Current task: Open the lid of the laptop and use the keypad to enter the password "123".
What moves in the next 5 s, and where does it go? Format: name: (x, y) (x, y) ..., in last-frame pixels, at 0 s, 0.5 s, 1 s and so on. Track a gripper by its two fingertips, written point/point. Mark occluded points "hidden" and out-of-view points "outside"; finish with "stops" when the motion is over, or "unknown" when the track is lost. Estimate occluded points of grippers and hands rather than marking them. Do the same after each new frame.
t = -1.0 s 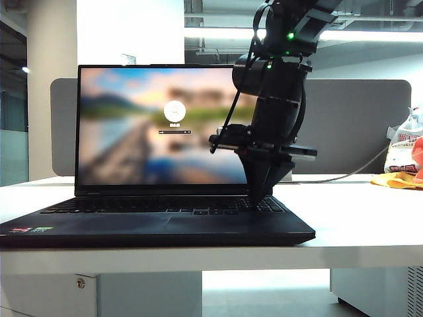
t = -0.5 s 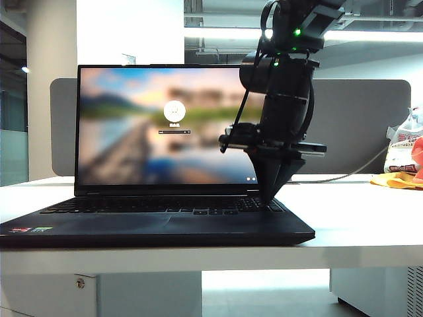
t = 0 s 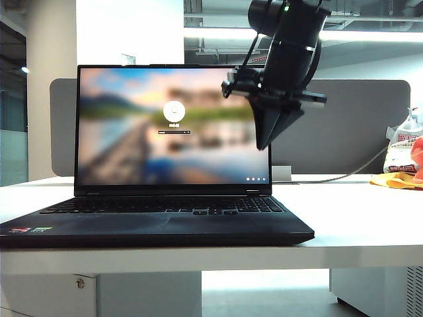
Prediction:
robot's right gripper: (258, 149)/(259, 149) (272, 87)/(272, 87) (363, 86)/(363, 86) (414, 87)/(414, 87) stops

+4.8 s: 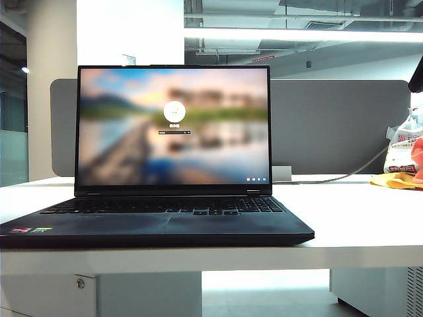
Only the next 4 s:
robot's right gripper: (412, 86)/(412, 87) (413, 87)/(413, 87) outside outside outside outside outside outside outside

